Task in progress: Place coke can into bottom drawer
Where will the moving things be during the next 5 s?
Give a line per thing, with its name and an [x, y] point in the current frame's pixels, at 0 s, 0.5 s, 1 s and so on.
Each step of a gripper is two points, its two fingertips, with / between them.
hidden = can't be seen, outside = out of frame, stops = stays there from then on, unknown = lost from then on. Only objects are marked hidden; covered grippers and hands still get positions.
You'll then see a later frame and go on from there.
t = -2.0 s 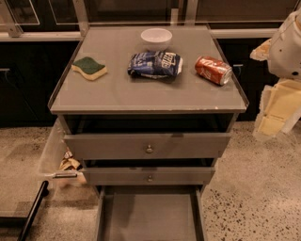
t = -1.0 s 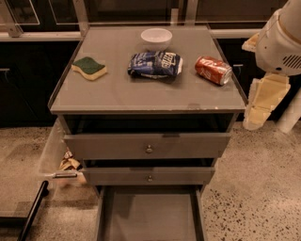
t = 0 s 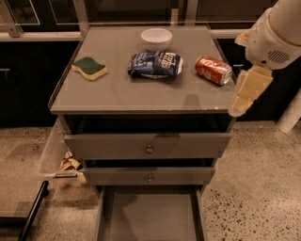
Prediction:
robot gripper with yellow fingers: [234, 114]/[236, 41] [224, 105]/[232, 43] [215, 101]/[226, 45] [208, 97]/[222, 45] [206, 91]/[221, 43] [203, 87]/[221, 43] [201, 86]/[220, 44] [201, 88]/[221, 48] [201, 92]/[222, 53] [202, 86]/[216, 61] [203, 81]/[213, 64]

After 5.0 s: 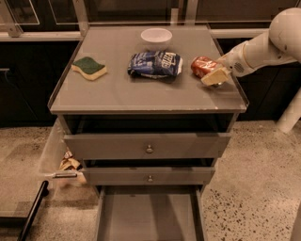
red coke can: [208, 71] [208, 70] [207, 71] [212, 70] [224, 73] [237, 87] [252, 113] [243, 120] [218, 141] [202, 165] [192, 179]
robot gripper with yellow fingers: [203, 81]/[213, 64] [205, 80]/[213, 64] [206, 80]/[213, 64] [213, 81]/[219, 61] [226, 86]/[232, 62] [240, 102]/[245, 75] [254, 129]/[257, 101] [245, 136]/[248, 108] [220, 157]/[225, 132] [204, 179]/[208, 156] [194, 193]/[198, 170]

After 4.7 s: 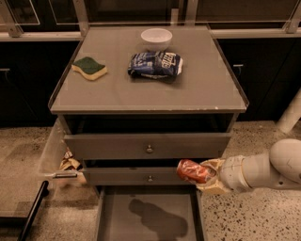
red coke can: [196, 173] [191, 182] [185, 191] [181, 198] [178, 199] [176, 201] [172, 204] [168, 207] [164, 211] [161, 214] [160, 214]
robot gripper with yellow fingers: [198, 187]/[202, 164] [193, 196]/[197, 173] [187, 204]/[191, 183] [183, 210]/[186, 190] [180, 211]/[184, 192] [178, 212]/[182, 194] [174, 214]/[178, 197] [169, 218]/[173, 201] [166, 221]/[170, 205] [163, 224]/[166, 207] [162, 224]/[166, 208]

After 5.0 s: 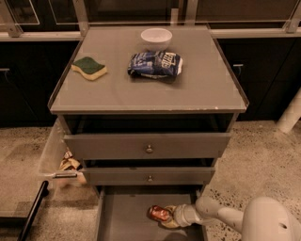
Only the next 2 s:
red coke can: [160, 214] [160, 217] [160, 220] stops
robot gripper with yellow fingers: [162, 224]/[166, 208] [161, 227]/[165, 209] [164, 234]/[167, 206] [169, 239]/[170, 202] [177, 239]/[175, 199]

